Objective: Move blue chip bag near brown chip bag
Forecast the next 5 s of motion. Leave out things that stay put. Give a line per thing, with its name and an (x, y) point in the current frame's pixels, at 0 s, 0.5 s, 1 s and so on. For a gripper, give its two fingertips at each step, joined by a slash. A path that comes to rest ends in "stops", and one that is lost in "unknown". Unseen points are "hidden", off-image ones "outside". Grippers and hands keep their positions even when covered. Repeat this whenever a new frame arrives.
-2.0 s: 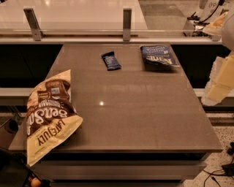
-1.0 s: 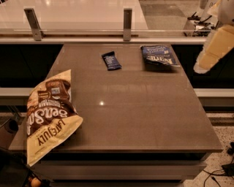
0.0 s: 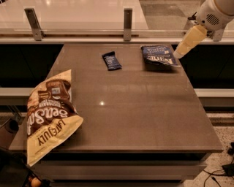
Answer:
blue chip bag: (158, 56) (158, 56) (158, 56) (158, 56) (158, 56) (156, 56) (153, 56) (149, 55) (146, 55) (144, 54) (144, 54)
robot gripper: (177, 56)/(196, 20) (167, 59)/(188, 28) (158, 60)/(181, 34) (155, 61)/(177, 37) (149, 66)/(168, 44) (146, 68)/(164, 46) (143, 69)/(160, 47) (143, 68)/(156, 49) (144, 66)/(154, 49) stops

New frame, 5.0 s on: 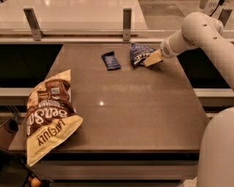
blue chip bag: (144, 54) (144, 54) (144, 53) (144, 53) (145, 51) (147, 47) (152, 39) (154, 32) (155, 33) (159, 38) (162, 42)
robot gripper: (144, 65)/(152, 50) (145, 64)/(152, 51) (146, 63)/(152, 51) (147, 63)/(152, 52) (149, 60)/(153, 53) (153, 56)/(155, 51) (158, 48)/(160, 43) (161, 41)/(163, 36) (162, 42)/(164, 37) (166, 47)/(168, 42) (170, 52)/(172, 47)

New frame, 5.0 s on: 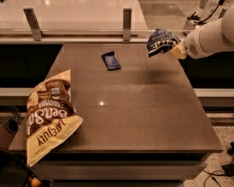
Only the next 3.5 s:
blue chip bag: (162, 42) (157, 52) (147, 69) (143, 78) (140, 85) (137, 90) (130, 95) (129, 96)
robot gripper: (170, 52)/(172, 47) (165, 62)/(168, 56) (156, 77)/(158, 71) (152, 87)/(155, 80) (149, 93)/(152, 87) (144, 99)/(148, 91) (137, 104)/(140, 97) (136, 105)/(140, 97)

